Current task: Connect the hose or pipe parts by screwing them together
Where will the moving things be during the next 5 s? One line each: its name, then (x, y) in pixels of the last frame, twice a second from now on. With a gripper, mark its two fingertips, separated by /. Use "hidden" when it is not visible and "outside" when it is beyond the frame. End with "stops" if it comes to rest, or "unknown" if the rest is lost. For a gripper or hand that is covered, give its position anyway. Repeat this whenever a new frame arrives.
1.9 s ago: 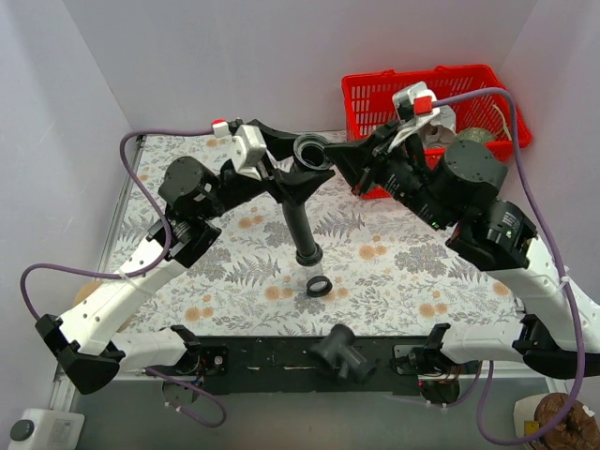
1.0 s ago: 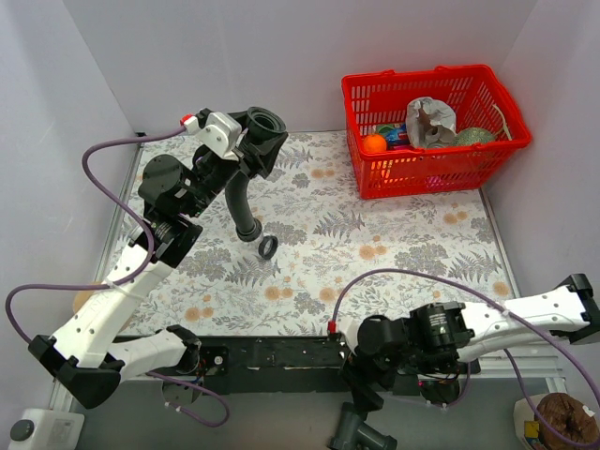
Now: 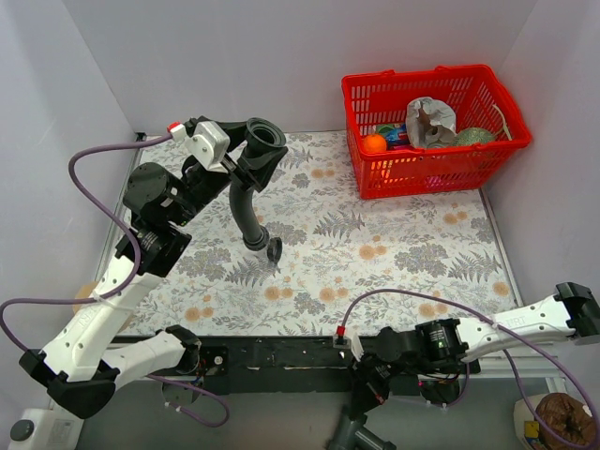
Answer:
grey corrugated hose: (247, 191) (248, 190) (244, 194) (242, 196) (240, 200) (239, 200) (239, 200) (238, 202) (237, 203) stops
grey branched pipe fitting: (356, 435) (331, 318) (353, 264) (367, 274) (371, 275) (373, 276) (374, 277) (373, 278) (373, 279) (377, 289) (376, 292)
robot's left gripper: (263, 123)/(284, 143) (261, 119)/(282, 140) (260, 119)/(281, 140) (256, 121)/(277, 143) (253, 124)/(274, 146) (256, 127)/(277, 149) (254, 125)/(275, 148) (254, 126)/(275, 149) (252, 127)/(272, 151) (250, 128)/(271, 152) (248, 129)/(268, 154)
robot's right gripper: (350, 413)/(350, 413) (332, 300)/(333, 300) (351, 247)/(352, 247) (361, 266)/(392, 266) (367, 260)/(400, 251) (360, 265)/(381, 242) (360, 272)/(377, 252) (362, 260)/(388, 245) (366, 250)/(398, 241) (369, 277)/(398, 271) (370, 282)/(395, 278)

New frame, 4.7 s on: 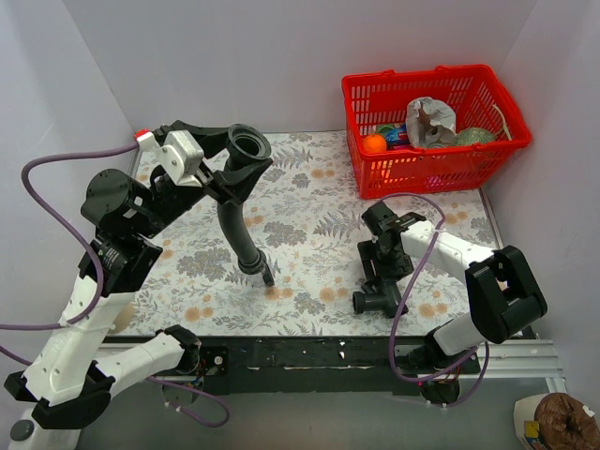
grey corrugated hose: (233, 204) (233, 205) (238, 225) (257, 228) (283, 204) (303, 201) (325, 204) (353, 208) (317, 222) stops
grey branched pipe fitting: (380, 297) (372, 288) (340, 142) (359, 109) (356, 114) (353, 122) (361, 124) (369, 125) (345, 145) stops
robot's left gripper: (248, 129)/(269, 153) (248, 130)/(269, 155) (265, 158)/(280, 183) (298, 173)/(305, 200) (316, 135)/(321, 166) (338, 132)/(343, 164) (374, 134)/(379, 165) (380, 144)/(387, 173) (328, 155)/(338, 181) (335, 151)/(345, 176) (340, 147)/(349, 174)
robot's right gripper: (371, 283)/(396, 278) (364, 272)/(389, 269) (345, 120)/(373, 113) (368, 89)/(391, 67) (370, 94)/(384, 62) (367, 101)/(379, 67) (377, 104)/(391, 66) (386, 103)/(402, 64) (353, 127)/(366, 101) (353, 130)/(361, 104) (355, 128)/(367, 101)

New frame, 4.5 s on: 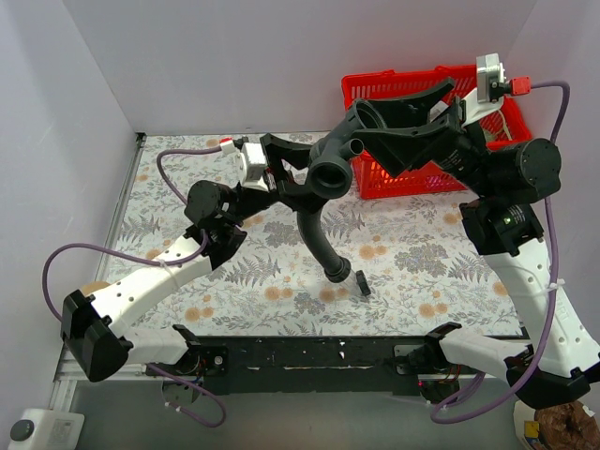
grey corrugated hose: (315, 223) (315, 223) (316, 223) (316, 223) (315, 223) (314, 223) (318, 223) (327, 223) (328, 225) (330, 227) (331, 229)
grey branched pipe fitting: (342, 148) (343, 148) (344, 148) (345, 148) (343, 146) (340, 144) (335, 142) (330, 140) (325, 142) (321, 145) (320, 146)
robot's left gripper: (336, 151)/(346, 176) (340, 147)/(349, 174) (340, 148)/(350, 175) (341, 151)/(351, 177) (339, 147)/(349, 172) (339, 146)/(349, 172) (337, 144)/(348, 169) (335, 144)/(347, 168) (334, 146)/(347, 170) (334, 150)/(346, 172) (329, 141)/(343, 163)
robot's right gripper: (353, 130)/(361, 103) (355, 128)/(367, 101) (349, 120)/(362, 96) (354, 133)/(368, 108) (352, 129)/(366, 106) (345, 124)/(363, 105) (334, 121)/(357, 105) (331, 118)/(361, 112) (322, 121)/(361, 122) (324, 132)/(363, 137) (322, 148)/(359, 146)

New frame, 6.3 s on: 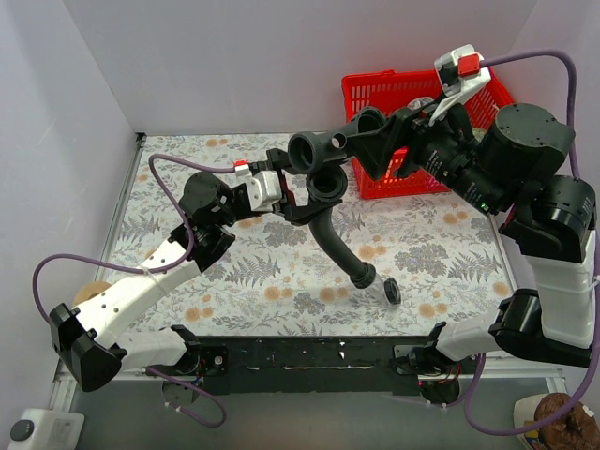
grey corrugated hose: (335, 239) (338, 236) (301, 192) (242, 162) (232, 194) (249, 214) (260, 233) (255, 241) (262, 237) (263, 242) (260, 245)
grey branched pipe fitting: (333, 143) (328, 157) (338, 157) (367, 163) (378, 183) (364, 208) (355, 225) (363, 217) (364, 219) (354, 224) (350, 221)
robot's left gripper: (334, 166)/(342, 195) (337, 156)/(347, 182) (313, 132)/(330, 156) (217, 77)/(242, 100) (296, 212)/(295, 236) (331, 221)/(331, 246) (332, 220)/(335, 242) (330, 224)/(327, 247) (331, 217)/(331, 241) (332, 228)/(335, 251) (331, 230)/(333, 253)
robot's right gripper: (345, 138)/(377, 123) (340, 160)/(368, 138) (339, 161)/(368, 142) (381, 155)/(411, 142) (419, 181)/(445, 173) (363, 214)/(390, 208) (370, 223)/(391, 220) (375, 224)/(394, 225) (370, 229)/(388, 231) (361, 233)/(378, 235) (353, 225)/(372, 230)

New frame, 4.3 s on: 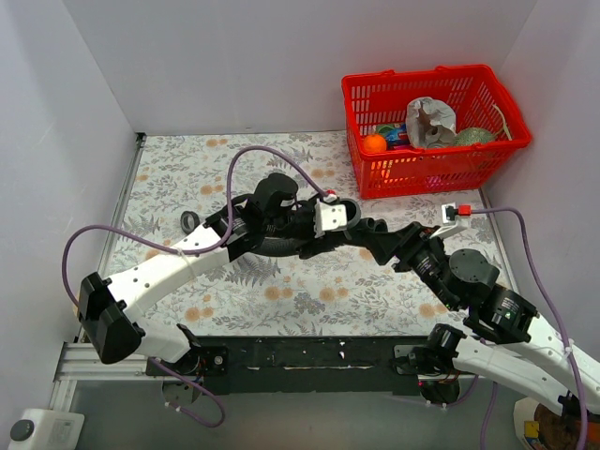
grey corrugated hose: (264, 241) (261, 245) (259, 245) (251, 247) (244, 252) stops
grey branched pipe fitting: (356, 223) (350, 225) (351, 216) (368, 237) (382, 273) (397, 280) (407, 285) (407, 286) (407, 286) (420, 282) (420, 276)
robot's left gripper: (332, 224)/(335, 247) (330, 231)/(333, 254) (328, 231)/(331, 254) (325, 240)/(328, 262) (320, 255)/(323, 276) (320, 257)/(323, 278) (320, 254)/(323, 276) (320, 252)/(323, 274) (317, 249)/(320, 271) stops
robot's right gripper: (362, 232)/(380, 234) (355, 231)/(373, 234) (357, 223)/(372, 231) (366, 228)/(382, 237) (378, 267)/(396, 279) (395, 276)/(424, 290) (395, 287)/(422, 310) (372, 279)/(395, 305) (380, 280)/(402, 307) (410, 278)/(431, 305) (417, 283)/(427, 292)

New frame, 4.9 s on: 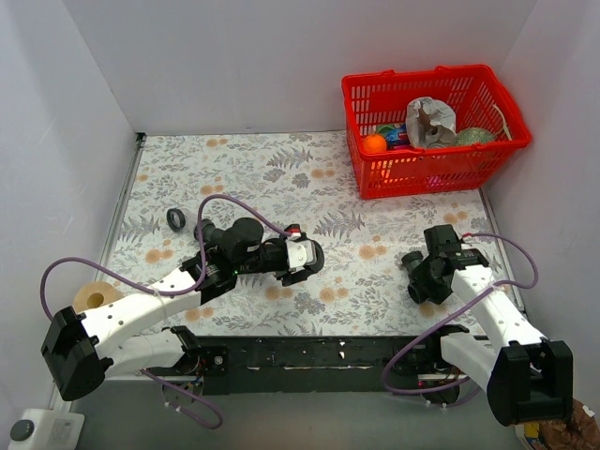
grey branched pipe fitting: (421, 278) (414, 268) (407, 267) (401, 267) (403, 262) (402, 263) (399, 262) (393, 257) (391, 258) (399, 223) (408, 178)
robot's left gripper: (315, 246)/(318, 269) (314, 247)/(318, 269) (314, 248)/(317, 270) (314, 247)/(317, 270) (313, 248)/(316, 270) (312, 249)/(316, 271) (312, 249)/(316, 271) (312, 249)/(315, 272) (310, 249)/(314, 271) (311, 247)/(315, 269) (328, 234)/(334, 256)
robot's right gripper: (416, 284)/(429, 296) (407, 273)/(423, 288) (407, 262)/(425, 278) (403, 268)/(426, 288) (407, 260)/(426, 277) (409, 254)/(429, 274) (407, 254)/(426, 274) (399, 247)/(418, 270) (403, 254)/(419, 273) (408, 236)/(427, 253) (418, 144)/(444, 144)

